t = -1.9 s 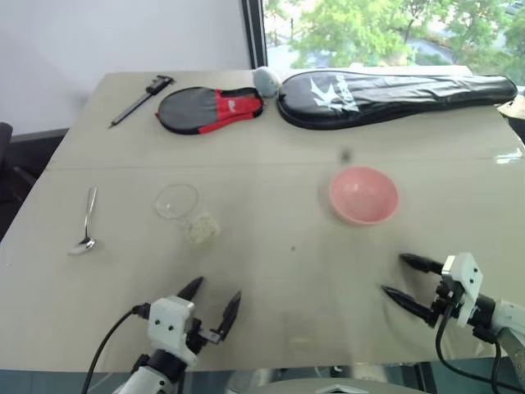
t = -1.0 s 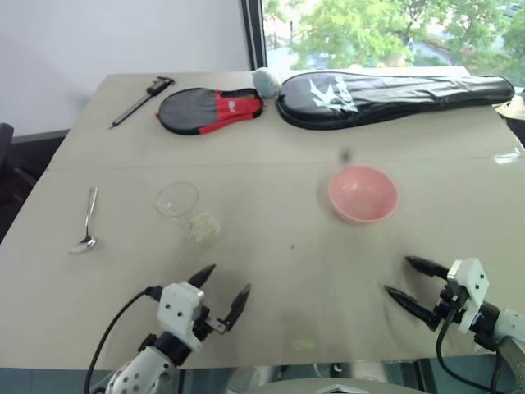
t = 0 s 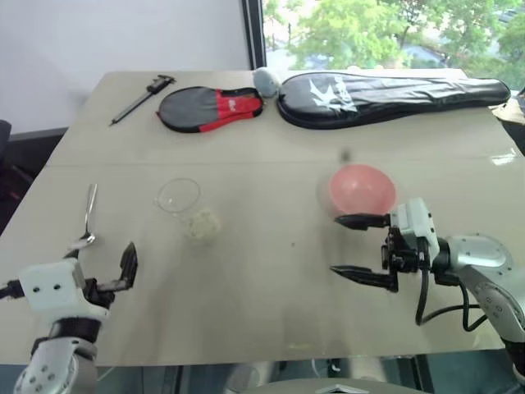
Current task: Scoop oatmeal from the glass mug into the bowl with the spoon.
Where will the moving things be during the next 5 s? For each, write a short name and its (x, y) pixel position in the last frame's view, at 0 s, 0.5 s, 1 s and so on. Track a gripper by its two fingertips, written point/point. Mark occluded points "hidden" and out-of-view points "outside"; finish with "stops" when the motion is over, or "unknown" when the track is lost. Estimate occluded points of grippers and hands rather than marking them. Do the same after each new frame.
metal spoon: (87, 221) (81, 222) (83, 224) (80, 225) (35, 155) (90, 99) (223, 116) (250, 115) (250, 114) (250, 118) (252, 124)
glass mug of oatmeal: (189, 211) (183, 212) (183, 212) (174, 214) (174, 212) (167, 216) (158, 219) stops
left gripper: (80, 245)/(132, 242) (30, 223)/(80, 218) (60, 225)/(96, 221) (79, 226)/(86, 229) (38, 167)/(42, 171) (91, 107)/(97, 108) (219, 118)/(223, 123) (246, 122)/(250, 127) (247, 123)/(250, 128) (247, 127)/(250, 132) (248, 134)/(252, 139)
right gripper: (334, 219)/(330, 268) (333, 216)/(326, 262) (333, 206)/(323, 250) (334, 200)/(321, 242) (335, 192)/(323, 233) (317, 136)/(300, 165) (281, 71)/(256, 80) (271, 61)/(256, 65) (268, 65)/(260, 68) (272, 69)/(253, 78) (266, 71)/(251, 79)

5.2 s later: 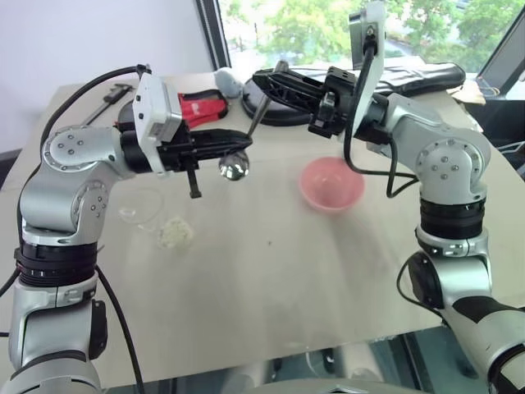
metal spoon: (253, 126) (274, 116) (310, 114) (323, 116) (336, 118) (341, 112) (343, 108) (332, 112) (301, 127) (277, 139) (277, 147)
glass mug of oatmeal: (156, 220) (156, 220) (156, 220) (160, 218) (163, 215) (162, 215) (164, 215) (185, 200) (227, 173) (262, 153) (263, 154)
left gripper: (249, 136)/(253, 141) (188, 76)/(201, 88) (121, 54)/(143, 71) (96, 135)/(119, 145) (72, 217)/(95, 219) (106, 205)/(123, 208) (130, 197)/(140, 200) (162, 179)/(169, 181) (210, 150)/(216, 153) (250, 127)/(255, 132) (252, 128)/(257, 133)
right gripper: (260, 71)/(253, 76) (288, 64)/(281, 68) (332, 69)/(326, 72) (346, 75)/(340, 78) (360, 81)/(354, 85) (366, 74)/(360, 77) (371, 69)/(365, 72) (356, 73)/(350, 77) (314, 88)/(308, 92) (280, 102)/(273, 106) (283, 113)/(277, 117)

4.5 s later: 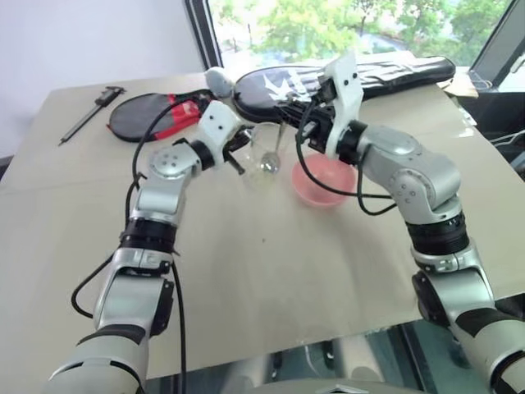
metal spoon: (277, 139) (277, 147) (277, 154) (294, 146) (309, 128) (327, 117) (343, 127) (355, 139) (342, 123) (323, 102) (284, 139)
glass mug of oatmeal: (262, 153) (263, 154) (265, 156) (268, 161) (272, 167) (264, 171) (257, 167) (249, 166) (251, 167) (257, 169) (265, 174)
left gripper: (250, 127)/(255, 132) (252, 128)/(257, 133) (254, 130)/(259, 134) (263, 127)/(267, 132) (258, 134)/(262, 138) (244, 140)/(249, 144) (237, 137)/(242, 141) (227, 137)/(232, 141) (229, 140)/(234, 144) (235, 144)/(240, 149) (243, 148)/(248, 153)
right gripper: (280, 102)/(273, 106) (283, 113)/(277, 117) (286, 125)/(281, 128) (313, 112)/(307, 115) (337, 90)/(331, 94) (360, 79)/(354, 83) (373, 92)/(367, 96) (378, 106)/(372, 110) (357, 82)/(351, 86) (344, 55)/(338, 58) (300, 93)/(294, 97)

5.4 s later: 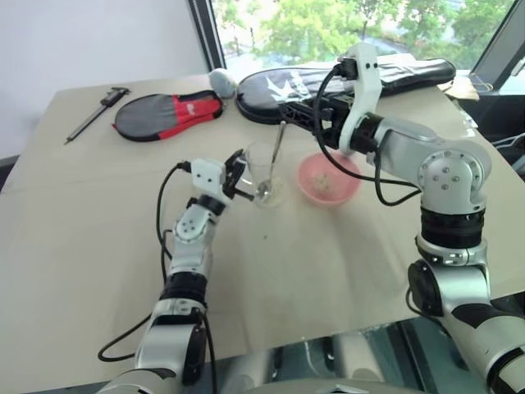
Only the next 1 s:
metal spoon: (274, 158) (275, 163) (275, 169)
left gripper: (242, 149)/(247, 154) (230, 171)/(243, 180) (217, 192)/(239, 206)
right gripper: (285, 103)/(279, 107) (328, 127)/(315, 134) (370, 150)/(352, 161)

